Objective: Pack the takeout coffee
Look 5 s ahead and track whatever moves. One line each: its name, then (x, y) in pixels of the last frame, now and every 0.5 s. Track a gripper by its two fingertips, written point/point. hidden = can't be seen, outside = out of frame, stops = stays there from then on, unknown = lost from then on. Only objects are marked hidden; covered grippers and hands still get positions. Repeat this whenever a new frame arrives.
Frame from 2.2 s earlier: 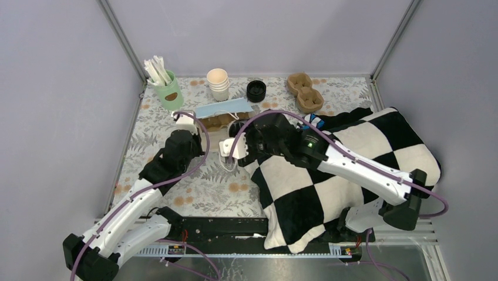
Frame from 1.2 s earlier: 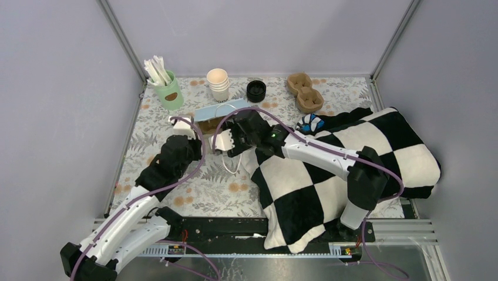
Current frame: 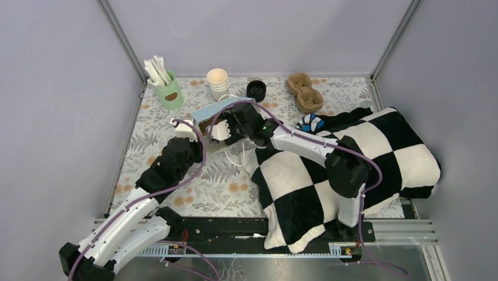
robot's right gripper: (235, 126)/(231, 109) (232, 125)/(228, 109) (227, 123)/(225, 107) (224, 122)/(223, 106) (225, 124)/(222, 109) (226, 124)/(223, 108) (224, 124)/(220, 109) (227, 129)/(222, 110) (230, 135)/(227, 114) (234, 147)/(233, 124) (242, 148)/(245, 120)

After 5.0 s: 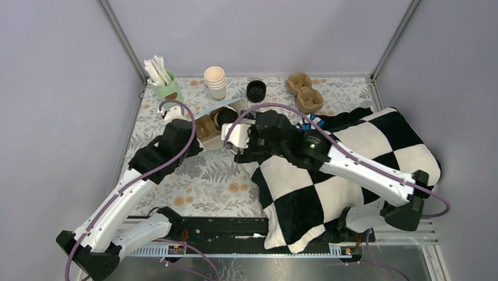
light blue paper bag: (219, 124) (212, 124) (206, 126) stops
coffee cup with black lid: (225, 118) (217, 120) (211, 120) stops
white wrapped straw: (159, 73) (159, 73) (159, 73) hidden hidden hidden hidden hidden (150, 67) (152, 61) (175, 85)
robot's left gripper: (197, 142)/(197, 142) (203, 141)/(203, 141) (199, 146)/(204, 139) (168, 86)/(190, 69) (147, 78)/(165, 65) (162, 88)/(172, 81) (166, 83)/(167, 83) (163, 76)/(163, 76) (144, 53)/(144, 53) (143, 50)/(143, 50) (161, 104)/(161, 104)
robot's right gripper: (244, 146)/(248, 118) (264, 122)/(284, 100) (275, 124)/(297, 104) (279, 126)/(301, 108) (303, 115)/(328, 100) (309, 109)/(334, 96) (311, 109)/(336, 95) (309, 109)/(334, 96) (309, 110)/(334, 96) (305, 113)/(329, 100) (289, 118)/(311, 105)

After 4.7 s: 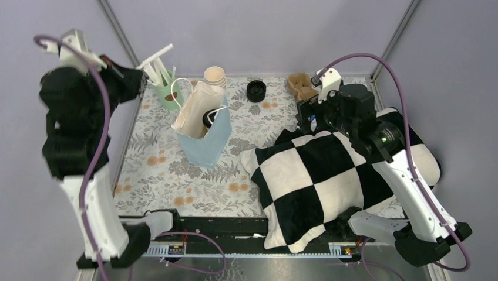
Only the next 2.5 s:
white wrapped straw: (154, 57) (194, 108) (204, 117) hidden hidden hidden
robot's left gripper: (141, 70)/(141, 70) (178, 112)/(178, 112) (203, 117)/(203, 117) (189, 110)/(207, 109) (148, 71)/(176, 62) unknown
robot's right gripper: (296, 115)/(320, 102) (288, 119)/(310, 106) (290, 118)/(313, 106) (295, 117)/(319, 105) (315, 87)/(344, 83) unknown

